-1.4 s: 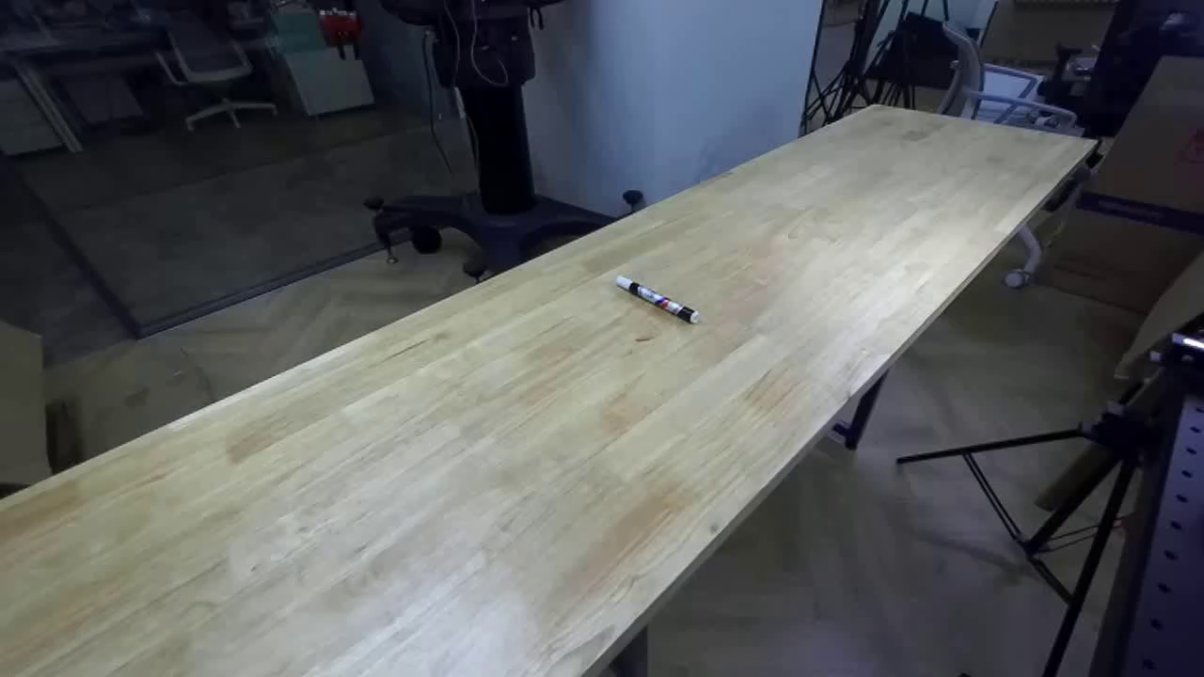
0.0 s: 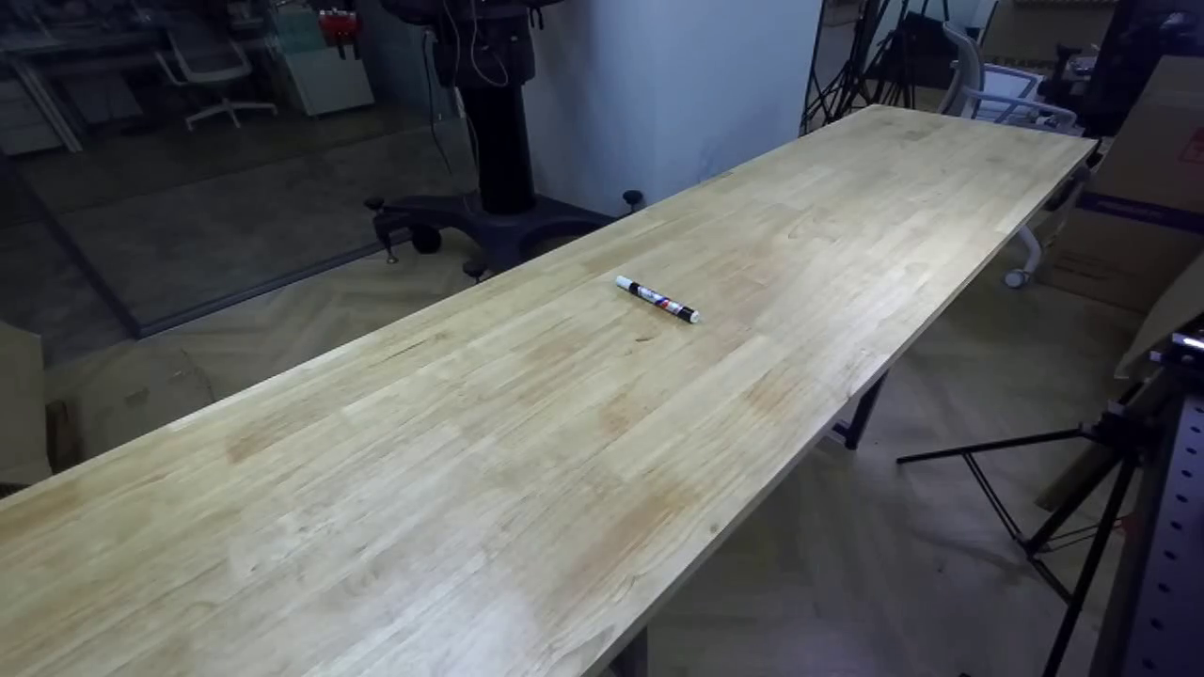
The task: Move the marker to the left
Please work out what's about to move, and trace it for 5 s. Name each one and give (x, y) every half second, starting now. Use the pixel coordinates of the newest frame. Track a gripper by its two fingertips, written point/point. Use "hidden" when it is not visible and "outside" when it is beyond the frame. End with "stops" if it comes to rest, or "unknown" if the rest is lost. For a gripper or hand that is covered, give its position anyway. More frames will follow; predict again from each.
gripper: outside outside outside/(712, 15) (764, 48)/(707, 67) (700, 108)/(652, 130) (640, 177)/(589, 199) (644, 184)/(595, 206) (658, 224)/(614, 252) (678, 251)/(636, 280) (710, 272)/(667, 296) (726, 271)/(687, 294)

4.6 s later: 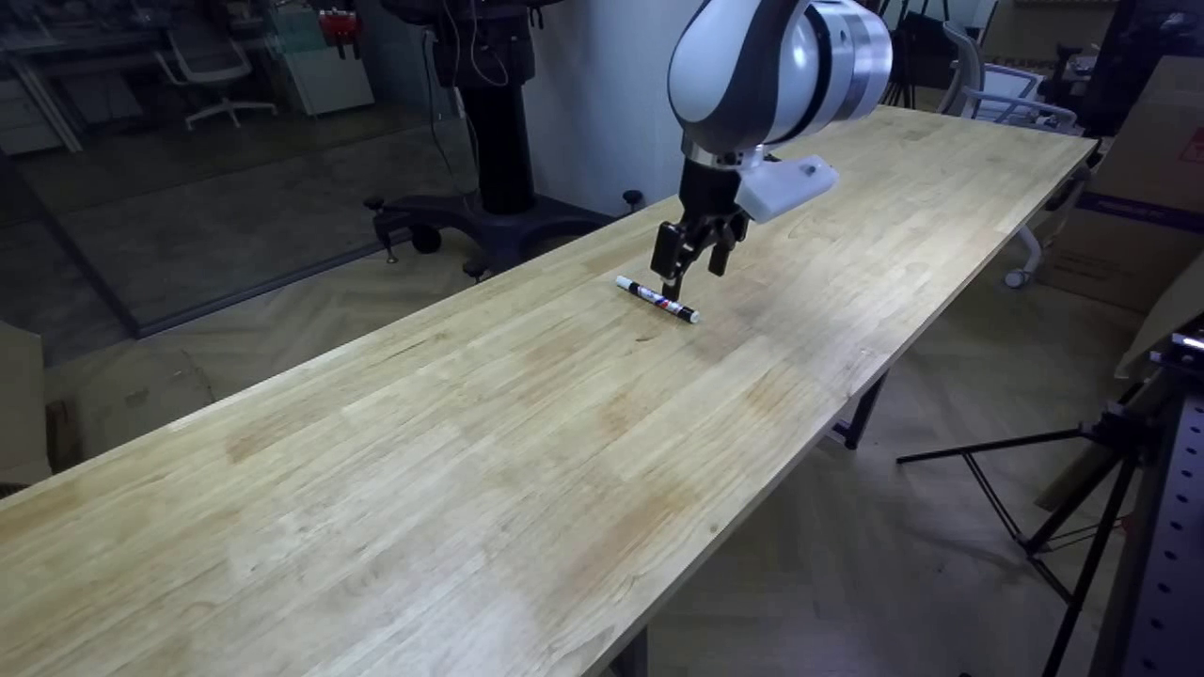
black and white marker: (657, 299) (657, 299) (657, 299) (657, 299) (657, 299) (654, 300) (640, 303) (625, 306) (605, 315) (574, 334) (574, 333)
gripper: (715, 274)/(673, 297) (727, 271)/(688, 293) (726, 274)/(688, 298) (708, 275)/(671, 301) (698, 277)/(662, 301) (682, 286)/(658, 304) (666, 294)/(659, 299) (654, 295)/(647, 300) (600, 316)/(593, 321) (577, 333)/(568, 340) (585, 314)/(552, 338)

